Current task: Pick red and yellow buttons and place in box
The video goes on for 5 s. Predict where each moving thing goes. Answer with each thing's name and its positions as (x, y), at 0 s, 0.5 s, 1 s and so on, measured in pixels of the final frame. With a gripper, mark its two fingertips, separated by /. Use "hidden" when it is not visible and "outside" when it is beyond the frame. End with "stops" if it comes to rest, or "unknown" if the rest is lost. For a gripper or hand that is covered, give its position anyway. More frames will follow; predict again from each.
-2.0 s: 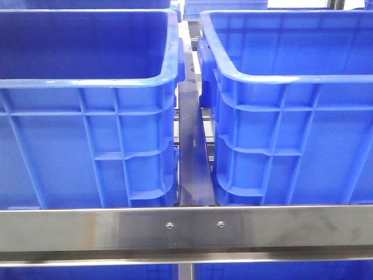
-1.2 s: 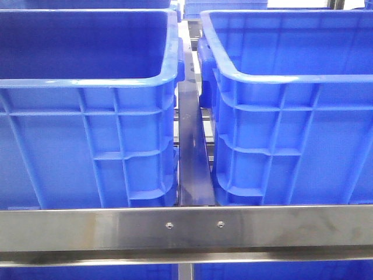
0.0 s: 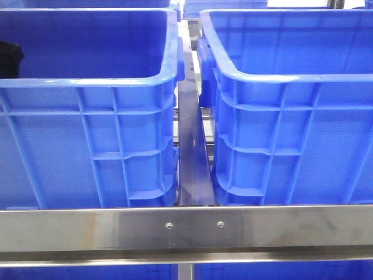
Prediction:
yellow mushroom push button: hidden hidden (7, 58) (56, 42) (106, 27) (145, 14) (145, 14) (145, 14) (167, 8) (241, 4) (304, 23)
left gripper: (0, 99)/(9, 96) (0, 120)/(7, 117) (0, 70)/(12, 75) (48, 52)/(64, 56) (97, 35)/(116, 37) (135, 21)/(157, 22) (135, 21)/(157, 22) (135, 21)/(157, 22) (133, 20)/(153, 16) (124, 21)/(141, 8) (113, 22)/(129, 10)
right gripper: outside outside outside outside outside outside outside (181, 0)/(195, 9) (172, 0)/(186, 5) outside (304, 11)/(317, 15)

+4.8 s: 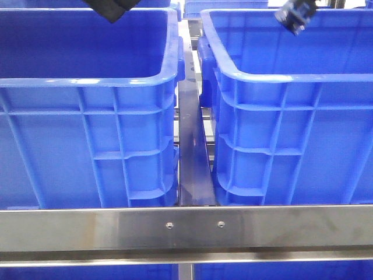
yellow mushroom push button: (302, 7) (307, 46) (297, 72) (295, 83) (293, 83) stops
left gripper: (113, 22)/(129, 9) (112, 23)/(129, 10) (112, 23)/(129, 10) (112, 23)/(129, 10) (112, 23)/(129, 10) (112, 23)/(129, 10) (95, 26)/(122, 20) (52, 31)/(98, 29) (9, 61)/(76, 59) (19, 109)/(87, 107) (36, 122)/(90, 120)
right gripper: (307, 0)/(318, 0) (300, 28)/(315, 37) (286, 57)/(302, 63) (285, 70)/(307, 73) (280, 72)/(312, 72) (283, 54)/(318, 57) (307, 19)/(340, 22) (321, 0)/(351, 2) outside outside outside

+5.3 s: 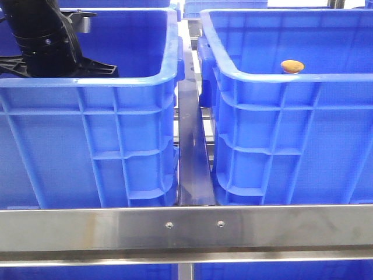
red mushroom push button: hidden (83, 53) (135, 5) (175, 6) (175, 7) (176, 8) (176, 8) hidden (356, 26) (358, 68) (342, 81)
left gripper: (50, 123)/(79, 121) (69, 57)/(96, 66) (121, 15)/(143, 12) (163, 14)/(188, 15) (165, 14)/(189, 16) (166, 15)/(190, 18) (165, 13)/(195, 21) outside outside outside outside
right gripper: outside outside outside outside outside outside outside outside outside (354, 51)/(365, 55) (335, 67)/(363, 68)

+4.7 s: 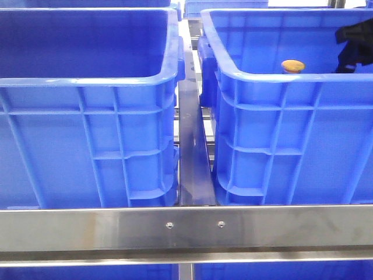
right gripper: (339, 63)/(358, 65) (332, 70)/(367, 71) (339, 52)/(372, 54) outside outside outside outside outside outside outside outside

